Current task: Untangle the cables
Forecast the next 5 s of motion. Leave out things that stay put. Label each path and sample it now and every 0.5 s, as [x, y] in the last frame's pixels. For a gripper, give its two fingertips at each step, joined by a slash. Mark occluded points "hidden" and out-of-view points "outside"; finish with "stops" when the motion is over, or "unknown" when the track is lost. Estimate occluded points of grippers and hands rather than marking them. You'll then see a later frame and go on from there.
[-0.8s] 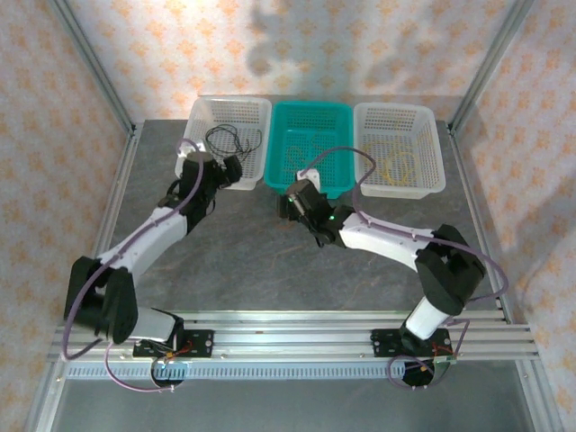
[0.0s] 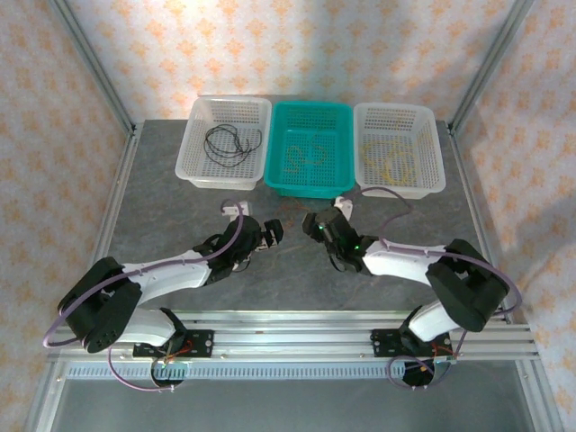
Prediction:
thin orange cable: [290, 213] [290, 213] [290, 213] [291, 213] [301, 215] [321, 218] [322, 213] [322, 204] [322, 183] [322, 162] [322, 143]
robot's left gripper: [248, 231]/[276, 224] [249, 226]/[277, 219] [240, 221]/[266, 213] [241, 220]/[267, 212] [247, 219]/[273, 213] [277, 206]/[298, 209] [304, 203]/[318, 211] [314, 208]/[319, 211] [316, 207]/[317, 207] [315, 182]/[315, 182] [304, 145]/[304, 145]
robot's right gripper: [310, 218]/[325, 223] [301, 216]/[315, 221] [297, 212]/[309, 217] [301, 213]/[303, 214] [314, 212]/[314, 212] [330, 203]/[330, 203] [329, 189]/[329, 189] [329, 190]/[329, 190] [329, 189]/[333, 188] [332, 176]/[361, 178] [343, 170]/[374, 178]

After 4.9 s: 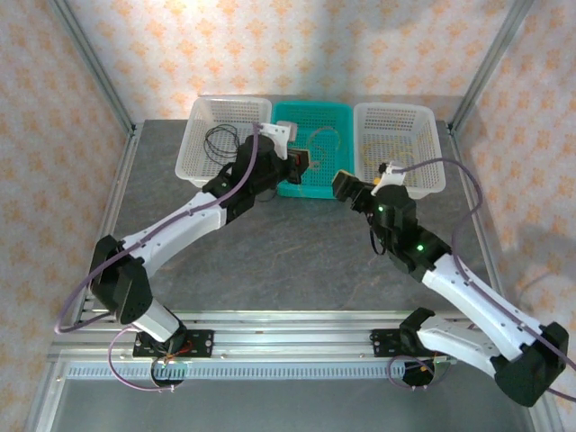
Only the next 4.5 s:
thin orange cable: [322, 145] [321, 134] [321, 124] [316, 139] [311, 158] stops
robot's left gripper: [307, 153]/[307, 153] [300, 119]/[300, 119] [312, 121]/[312, 121] [300, 132]/[320, 130] [283, 137]/[313, 138] [209, 190]/[241, 186] [170, 207]/[204, 198] [159, 217]/[193, 209] [159, 208]/[192, 202] [162, 197]/[194, 191]
robot's right gripper: [343, 173]/[375, 180] [343, 157]/[370, 167] [340, 155]/[367, 164] [343, 152]/[368, 161] [360, 147]/[389, 155] [379, 185]/[410, 196] [385, 196]/[417, 206] [388, 193]/[420, 201] [395, 201]/[426, 210] [395, 195]/[425, 204]

